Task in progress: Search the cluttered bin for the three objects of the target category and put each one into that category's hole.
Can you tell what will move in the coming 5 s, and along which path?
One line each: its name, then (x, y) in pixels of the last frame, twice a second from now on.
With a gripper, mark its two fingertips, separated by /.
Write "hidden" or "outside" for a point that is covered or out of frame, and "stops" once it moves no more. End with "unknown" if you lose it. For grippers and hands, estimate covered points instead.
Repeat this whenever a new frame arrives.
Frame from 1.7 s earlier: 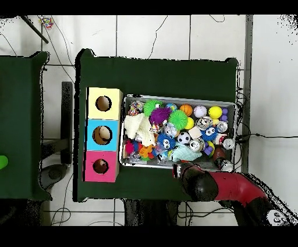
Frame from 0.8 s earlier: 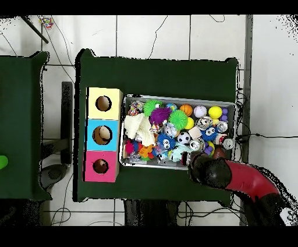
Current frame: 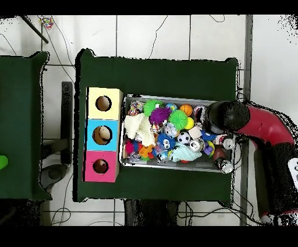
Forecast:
gripper: (200, 118)/(209, 120) (205, 88)/(213, 90) (207, 73)/(216, 75) (213, 72)/(221, 74) (223, 63)/(233, 66) (231, 55)/(242, 58) (230, 54)/(240, 56) (225, 59)/(236, 61) (227, 61)/(237, 63) (238, 68)/(247, 71) (230, 77)/(240, 79)

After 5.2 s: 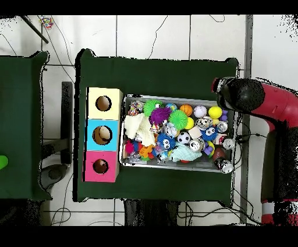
gripper: (220, 86)/(229, 87) (206, 91)/(216, 92) (199, 91)/(209, 92) (200, 91)/(209, 92) (211, 100)/(220, 101) (225, 106)/(234, 108) (223, 117)/(233, 118) (209, 123)/(218, 122) (204, 133)/(212, 133) (209, 131)/(217, 131) (210, 131)/(218, 131)

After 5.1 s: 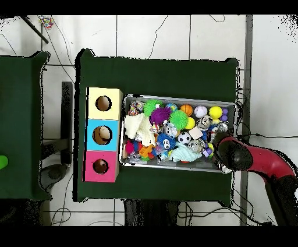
gripper: (210, 131)/(218, 131) (211, 130)/(219, 131) (220, 123)/(229, 124) (225, 113)/(234, 114) (212, 109)/(222, 109) (204, 109)/(213, 109) (203, 111)/(211, 112) (204, 112)/(213, 112) (204, 112)/(212, 113) (202, 111)/(210, 112) (201, 111)/(209, 111)

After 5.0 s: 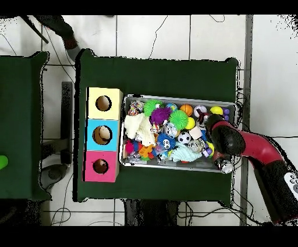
blue spiky ball with eyes: (208, 135) (208, 135) (208, 135) (208, 136) (208, 137) (207, 140) stops
crushed silver can: (203, 124) (203, 124) (203, 124) (203, 125) (203, 127) (203, 129) (203, 130) (203, 130) (202, 132) stops
white baseball: (201, 111) (201, 111) (201, 112) (201, 113) (201, 114) (202, 115) stops
gripper: (201, 111)/(209, 111) (201, 111)/(209, 112) (202, 112)/(209, 113) (202, 114)/(209, 115) (202, 116)/(209, 117) (203, 119)/(210, 120) (204, 119)/(211, 121) (204, 120)/(211, 121) (203, 122)/(210, 123) stops

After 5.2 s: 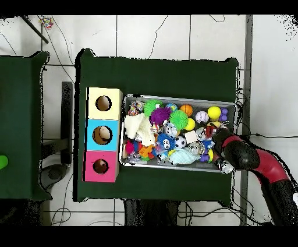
crushed silver can: (201, 133) (201, 134) (201, 134) (201, 134) (201, 135) (201, 136) (201, 136) (201, 132) (201, 127) stops
gripper: (204, 123)/(211, 124) (204, 123)/(211, 124) (204, 124)/(211, 124) (204, 124)/(211, 124) (204, 124)/(211, 124) (204, 125)/(212, 124) (204, 125)/(212, 124) (207, 125)/(215, 124) (214, 123)/(222, 122) (215, 122)/(220, 122) (217, 122)/(217, 122)

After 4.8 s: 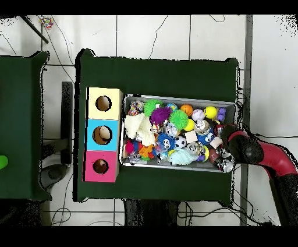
small yellow plush toy: (219, 126) (219, 126) (222, 128) (228, 131) (231, 134) (220, 133) (208, 130) hidden hidden hidden hidden
gripper: (217, 122)/(217, 122) (217, 122)/(217, 122) (223, 123)/(223, 123) (230, 127)/(230, 127) (235, 130)/(235, 130) (220, 131)/(220, 131) (198, 116)/(198, 116) (187, 95)/(187, 95) (184, 90)/(185, 90) (176, 97)/(176, 97) (160, 107)/(160, 107)

